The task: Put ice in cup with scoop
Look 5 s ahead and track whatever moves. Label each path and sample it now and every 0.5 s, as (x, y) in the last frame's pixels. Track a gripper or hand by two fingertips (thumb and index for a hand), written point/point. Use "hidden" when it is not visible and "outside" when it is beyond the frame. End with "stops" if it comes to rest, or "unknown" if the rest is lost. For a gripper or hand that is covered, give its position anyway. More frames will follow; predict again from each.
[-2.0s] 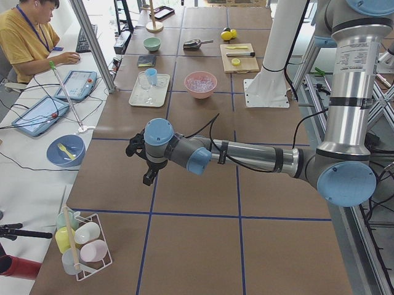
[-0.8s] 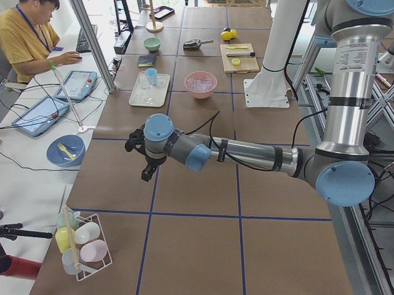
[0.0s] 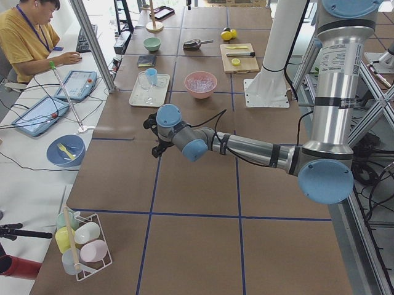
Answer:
metal scoop: (195, 44) (195, 44) (195, 44) (195, 44) (195, 44) (193, 42) (191, 39) (190, 37) (193, 44) (196, 51) (198, 58)
robot's left gripper: (160, 153)/(175, 141) (177, 121)/(192, 116) (190, 103)/(204, 101) stops
robot's right gripper: (192, 11)/(190, 7) (200, 19)/(198, 15) (206, 29)/(205, 25) (210, 38)/(210, 33) (211, 46)/(211, 40) (211, 48)/(211, 45) (210, 40)/(209, 38) (208, 36)/(206, 35) (209, 36)/(206, 35) (210, 40)/(208, 39) (210, 41)/(207, 40)

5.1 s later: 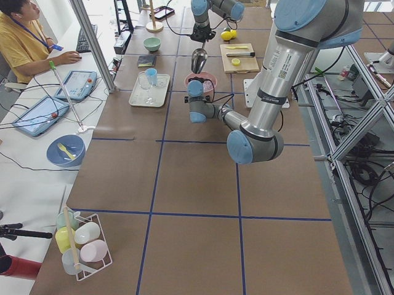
metal scoop: (199, 59) (203, 64) (206, 68) (205, 72) (204, 75) (203, 77) stops
hand on the right: (50, 47)/(54, 45) (65, 39)/(69, 37) (79, 31)/(84, 30) (79, 32)/(84, 30) (79, 32)/(84, 30) (79, 32)/(84, 31) (78, 32)/(83, 31) (72, 37)/(76, 38) (66, 42)/(69, 44) (60, 47)/(62, 50) (60, 46)/(63, 49)
robot's right gripper: (210, 41)/(207, 40) (211, 43)/(208, 42) (214, 48)/(211, 48) (213, 55)/(210, 54) (213, 59)/(210, 59) (214, 64)/(211, 63) (214, 67)/(211, 67) (214, 70)/(211, 69) stops

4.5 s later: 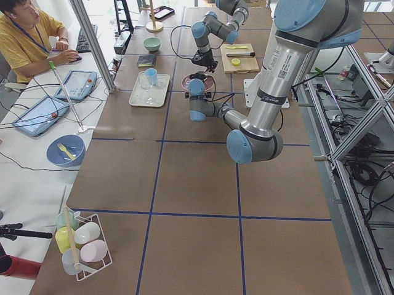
metal scoop: (200, 78) (201, 78) (202, 77) (204, 74) (200, 69) (192, 63) (182, 59) (168, 57) (162, 57) stops
hand on the left: (74, 53)/(79, 55) (74, 53)/(79, 55) (74, 52)/(79, 54) (73, 52)/(78, 54) (64, 43)/(69, 42) (51, 28)/(54, 24) (39, 18)/(41, 12) (32, 17)/(33, 10) (26, 18)/(27, 10) (23, 20)/(25, 11) (28, 18)/(31, 10)
hand on the right: (60, 47)/(62, 50) (60, 46)/(64, 49) (61, 45)/(65, 48) (57, 43)/(58, 47) (50, 36)/(50, 38) (43, 26)/(45, 23) (41, 26)/(42, 22) (46, 42)/(46, 45) (48, 48)/(47, 53) stops
robot's right gripper: (214, 73)/(212, 72) (215, 72)/(212, 71) (217, 72)/(215, 72) (218, 71)/(216, 71) (218, 68)/(216, 68) (215, 65)/(213, 64) (200, 56)/(198, 55) (187, 54)/(186, 52) (181, 54)/(180, 52) (179, 52)/(178, 51) (179, 51)/(177, 50)

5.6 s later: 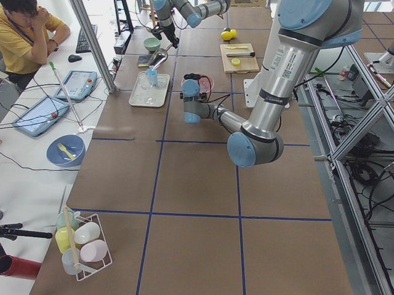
metal scoop: (159, 57) (164, 52) (168, 46) (174, 43) (182, 42) (190, 41) (196, 43) (197, 44) stops
robot's left gripper: (187, 98)/(201, 98) (187, 98)/(201, 98) (186, 98)/(200, 98) (181, 101)/(196, 100) (174, 104)/(189, 102) (170, 109)/(186, 107) (167, 114)/(182, 110) (166, 116)/(181, 111) (157, 125)/(172, 118) (150, 158)/(164, 147) (151, 184)/(162, 168)
robot's right gripper: (178, 48)/(176, 46) (178, 44)/(176, 43) (179, 38)/(177, 36) (192, 31)/(190, 30) (198, 35)/(198, 33) (207, 44)/(207, 43) (212, 47)/(213, 46) (214, 49)/(214, 47) (212, 47)/(213, 42) (203, 31)/(204, 25) (197, 15)/(197, 9)

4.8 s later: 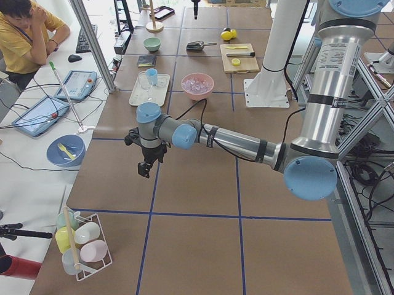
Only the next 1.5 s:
robot's left gripper: (148, 176)/(161, 162) (160, 193)/(169, 174) (168, 199)/(175, 179) (169, 200)/(176, 179)
robot's right gripper: (198, 20)/(198, 15) (197, 11)/(197, 6) stops

